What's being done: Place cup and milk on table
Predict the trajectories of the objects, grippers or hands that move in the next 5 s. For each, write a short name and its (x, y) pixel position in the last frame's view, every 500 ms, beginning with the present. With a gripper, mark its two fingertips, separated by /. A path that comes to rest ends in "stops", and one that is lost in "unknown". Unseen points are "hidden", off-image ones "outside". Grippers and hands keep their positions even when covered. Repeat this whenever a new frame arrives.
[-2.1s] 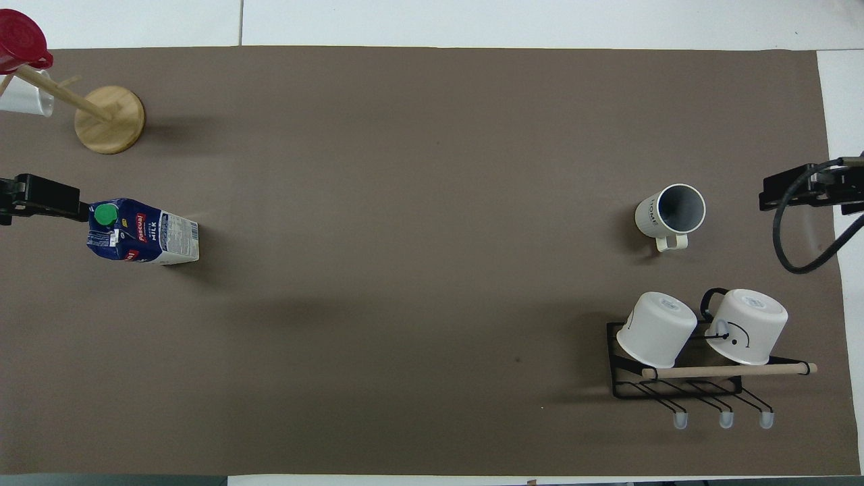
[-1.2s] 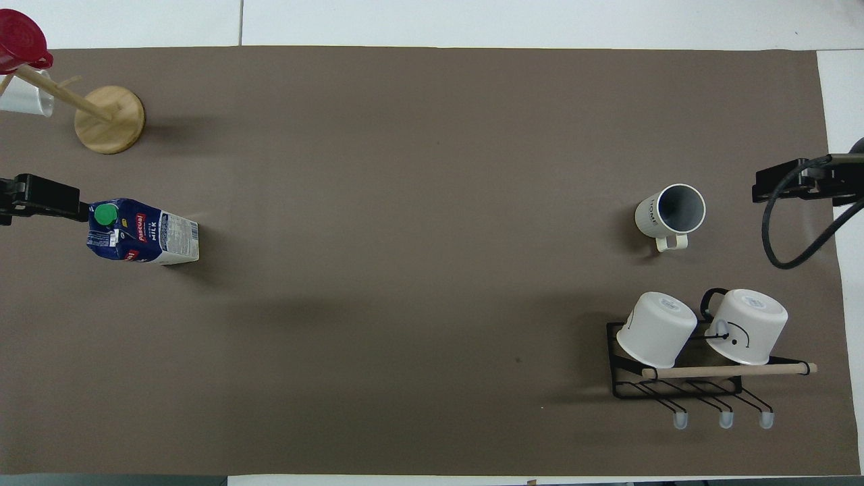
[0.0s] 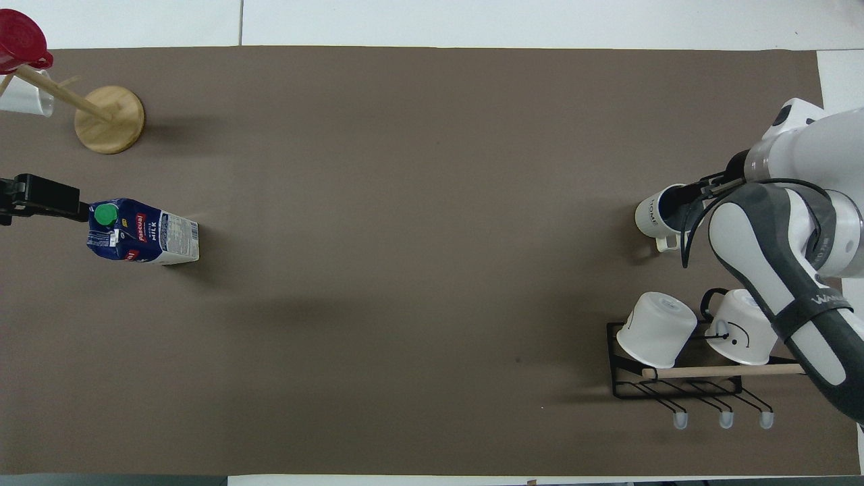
white mug with gray interior: (671, 215) (671, 214) (661, 204) (589, 194) (492, 212) (453, 229) (459, 234) stops
blue milk carton with green cap: (143, 232) (143, 232) (143, 232) (143, 232) (143, 232) (143, 232) (143, 232) (143, 231) (142, 228) (186, 200) (311, 197)
robot's left gripper: (79, 212)/(6, 216) (79, 212)/(6, 216) (79, 212)/(6, 216) (79, 212)/(6, 216) (74, 212)/(1, 216) (96, 207)/(29, 213) (127, 215)/(67, 221) (137, 215)/(80, 222) (129, 216)/(96, 220) (160, 180)/(133, 183) (314, 176)/(288, 183)
robot's right gripper: (731, 178)/(681, 194) (705, 195)/(672, 205) (682, 194)/(680, 194) (616, 175)/(613, 175) (502, 200)/(500, 201) (475, 214)/(473, 216) (478, 224)/(476, 225) (523, 201)/(482, 213) (687, 157)/(618, 160) (814, 192)/(736, 183) (827, 198)/(750, 190)

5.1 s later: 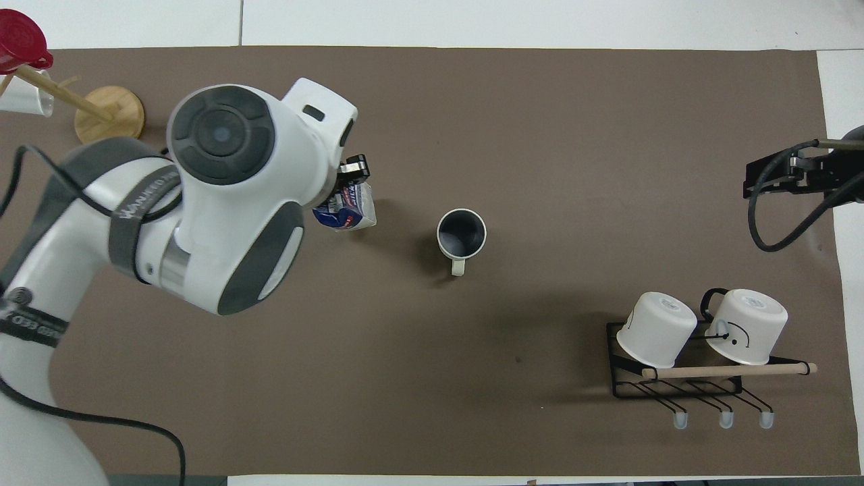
blue milk carton with green cap: (340, 198) (385, 217) (391, 220) hidden hidden hidden hidden (401, 227) stops
robot's left gripper: (339, 181)/(313, 188) (388, 202)/(363, 209) (410, 213)/(386, 219) (414, 216)/(390, 223) (414, 218)/(390, 224) (413, 219)/(389, 225) (417, 218)/(383, 226) (399, 192)/(341, 211) (276, 172)/(213, 191) (146, 167)/(78, 179) (68, 179)/outside

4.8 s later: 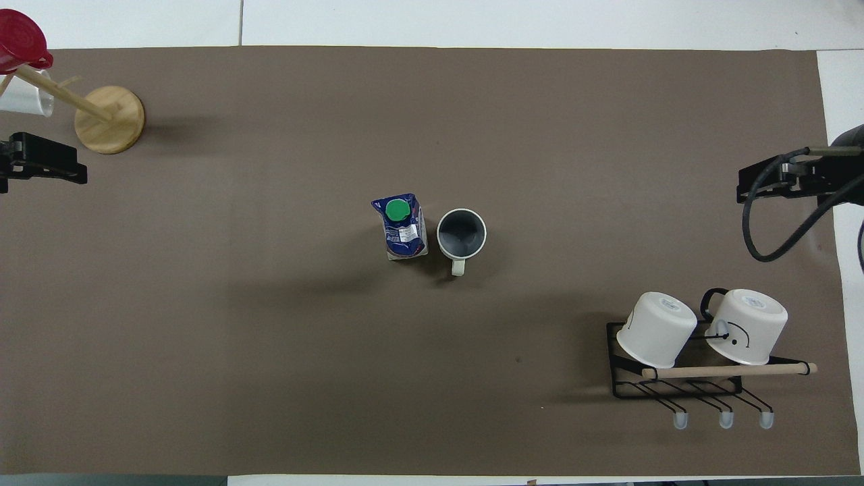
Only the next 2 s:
robot's left gripper: (77, 173)/(3, 183) (63, 183)/outside (68, 191)/outside (67, 195)/outside unknown
robot's right gripper: (819, 198)/(742, 194) (840, 199)/(760, 194) (833, 199)/(754, 194) (831, 199)/(752, 194) unknown

